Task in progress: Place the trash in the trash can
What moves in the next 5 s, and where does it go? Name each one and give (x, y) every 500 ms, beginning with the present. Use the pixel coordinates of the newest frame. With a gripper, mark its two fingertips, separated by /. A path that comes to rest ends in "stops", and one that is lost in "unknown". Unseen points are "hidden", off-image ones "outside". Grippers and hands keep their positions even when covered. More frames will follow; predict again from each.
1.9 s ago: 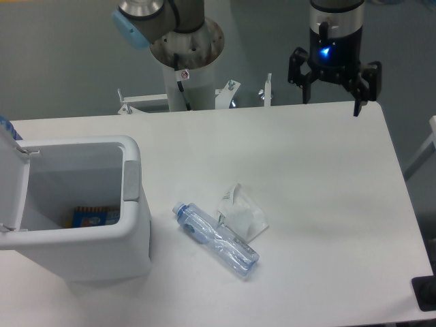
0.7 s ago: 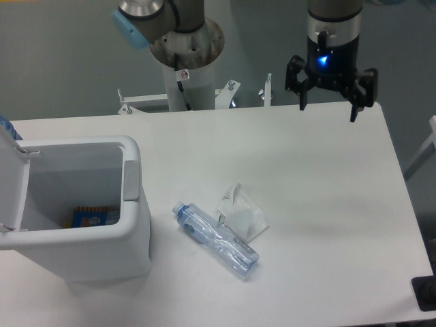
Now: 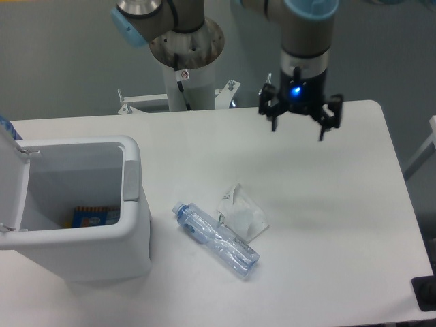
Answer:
white plastic wrapper: (242, 213) (242, 213) (242, 213) (242, 213) (242, 213) (242, 213) (242, 213) (244, 216) (253, 223) (273, 226) (296, 226)
gripper: (302, 141)/(259, 133) (258, 166)/(220, 155) (248, 197)/(211, 188) (250, 206)/(213, 197) (250, 210)/(214, 201) (251, 216)/(215, 209) (251, 219)/(216, 212) (241, 219)/(226, 216) (235, 217)/(234, 216) (258, 216)/(257, 216) (275, 215)/(274, 214)

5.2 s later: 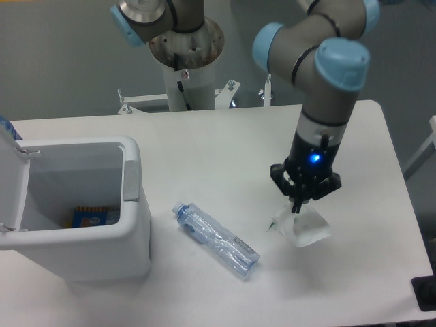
white plastic wrapper: (302, 227) (313, 224) (300, 222) (264, 221) (226, 210) (176, 192) (127, 189) (79, 187) (80, 193) (109, 204) (99, 209)
gripper: (280, 212)/(279, 212) (295, 206)/(294, 205) (284, 201)/(283, 201) (241, 200)/(240, 200) (210, 185)/(209, 184) (159, 161)/(157, 161) (86, 168)/(85, 168) (53, 163)/(51, 163) (41, 172)/(37, 170) (80, 182)/(23, 160) (207, 178)/(152, 169)

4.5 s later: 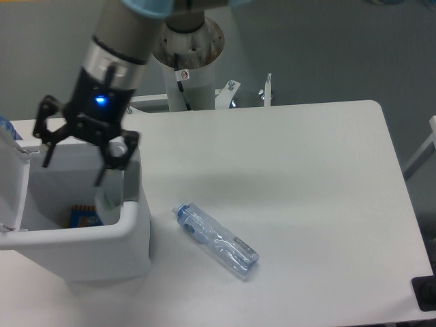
white plastic wrapper: (109, 204) (99, 209) (92, 213) stops
gripper: (80, 182)/(23, 160) (207, 178)/(152, 169) (288, 167)/(239, 173) (307, 193)/(262, 204) (307, 213)/(266, 224) (290, 230)/(252, 242) (270, 243)/(236, 259) (254, 250)/(221, 268) (250, 253)/(218, 273) (248, 256)/(217, 275) (246, 258)/(215, 277)

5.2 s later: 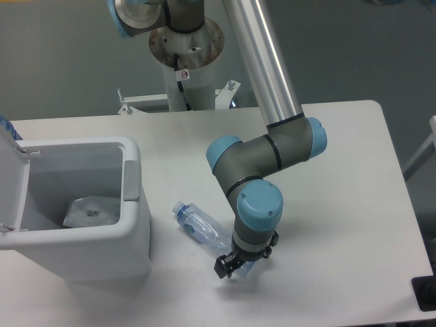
clear plastic bottle: (217, 240) (218, 239) (220, 237) (223, 236) (223, 236) (223, 237) (225, 237) (227, 238) (232, 240) (242, 238) (258, 234)
gripper: (246, 258)/(215, 277) (241, 259)/(215, 276) (239, 262)/(217, 275) (239, 264)/(219, 276) (239, 265)/(219, 276) (238, 267)/(219, 277) (240, 268)/(220, 278) (241, 269)/(219, 277) (245, 272)/(223, 280) (254, 269)/(233, 276) (281, 266)/(256, 272)

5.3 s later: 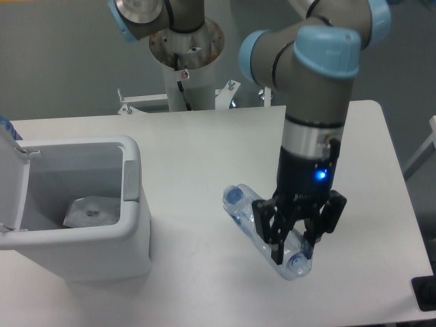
clear plastic bottle: (266, 231) (257, 221) (235, 210) (202, 202) (177, 196) (118, 201) (69, 207) (60, 209) (72, 211) (69, 216) (69, 216)
gripper: (289, 257)/(263, 261) (283, 242)/(253, 244) (259, 228)/(227, 227) (214, 217)/(179, 213) (200, 206)/(162, 199) (116, 219)/(77, 209) (64, 228)/(28, 217) (45, 230)/(13, 216) (65, 224)/(3, 196) (181, 206)/(115, 189) (283, 187)/(222, 189)

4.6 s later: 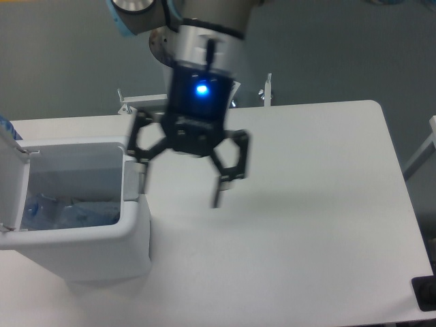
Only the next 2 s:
gripper: (197, 203)/(131, 189) (290, 183)/(229, 186) (327, 158)/(273, 155) (332, 143)/(283, 132) (324, 137)/(277, 125)

